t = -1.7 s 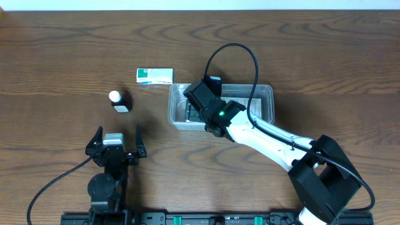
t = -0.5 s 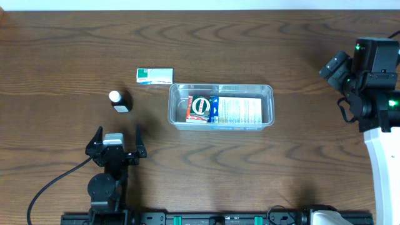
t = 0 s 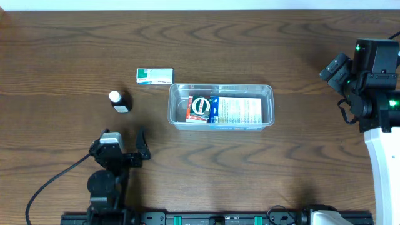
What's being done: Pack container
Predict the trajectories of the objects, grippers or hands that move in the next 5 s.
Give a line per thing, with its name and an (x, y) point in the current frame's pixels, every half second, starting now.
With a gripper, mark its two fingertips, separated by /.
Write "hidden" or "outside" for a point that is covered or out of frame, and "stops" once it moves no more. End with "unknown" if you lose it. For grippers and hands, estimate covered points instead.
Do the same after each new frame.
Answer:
robot's left gripper: (110, 130)/(142, 129) (118, 96)/(150, 93) (133, 69)/(159, 60) (122, 53)/(147, 30) (135, 64)/(156, 43) (147, 80)/(165, 60) (150, 81)/(166, 60) (153, 82)/(166, 60) (153, 88)/(166, 68) (151, 85)/(164, 72) (150, 85)/(165, 74)

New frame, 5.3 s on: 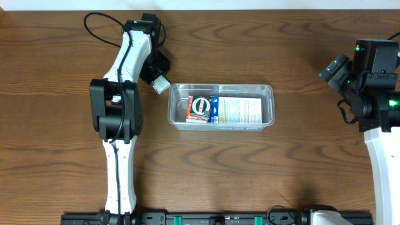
white and green medicine box: (155, 77) (155, 77) (181, 87) (208, 97) (225, 108) (229, 108) (232, 109) stops
robot's left gripper: (153, 83)/(162, 76) (150, 83)/(161, 77) (144, 63)/(160, 61) (199, 89)/(209, 102) (222, 101)/(224, 115) (232, 94)/(232, 108) (241, 97)/(240, 114) (235, 73)/(242, 101) (93, 55)/(140, 63) (82, 91)/(115, 82) (95, 97)/(126, 90)

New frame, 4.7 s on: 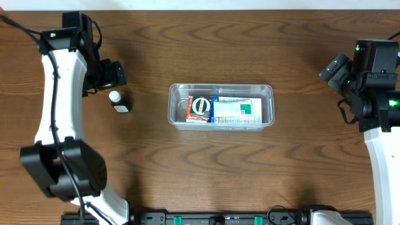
dark bottle with white cap: (120, 102) (120, 102) (120, 102) (120, 102) (120, 102) (120, 102) (120, 102) (121, 104) (140, 104) (159, 105) (178, 105)
robot's left gripper: (89, 92)/(121, 84) (96, 98)/(126, 91) (104, 97)/(122, 94) (107, 95)/(122, 92) (110, 96)/(124, 93) (111, 98)/(124, 95) (113, 99)/(125, 97) (115, 101)/(123, 100) (122, 84)/(129, 82) (171, 86)/(176, 91) (173, 96)/(176, 104)

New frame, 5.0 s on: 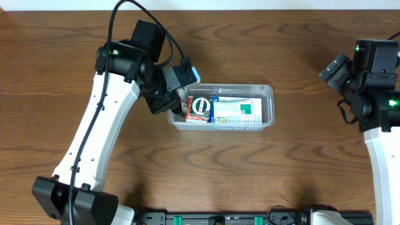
robot's left gripper: (173, 96)/(176, 104) (175, 93)/(177, 100) (178, 93)/(180, 100) (175, 95)/(177, 102) (174, 93)/(176, 104) (175, 89)/(178, 101) (158, 59)/(184, 87) (124, 95)/(162, 121) (97, 118)/(140, 138) (100, 114)/(141, 127) (111, 114)/(148, 125)

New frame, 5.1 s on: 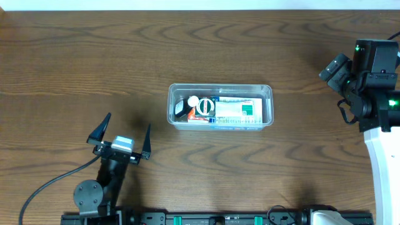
robot's left gripper: (111, 114)/(148, 125) (112, 123)/(146, 131) (106, 124)/(141, 129) stops
robot's right gripper: (335, 66)/(366, 90) (335, 66)/(366, 90) (335, 66)/(366, 90) (335, 66)/(366, 90) (338, 75)/(369, 100) (322, 104)/(355, 118) (297, 116)/(332, 115) (293, 126)/(326, 125) stops

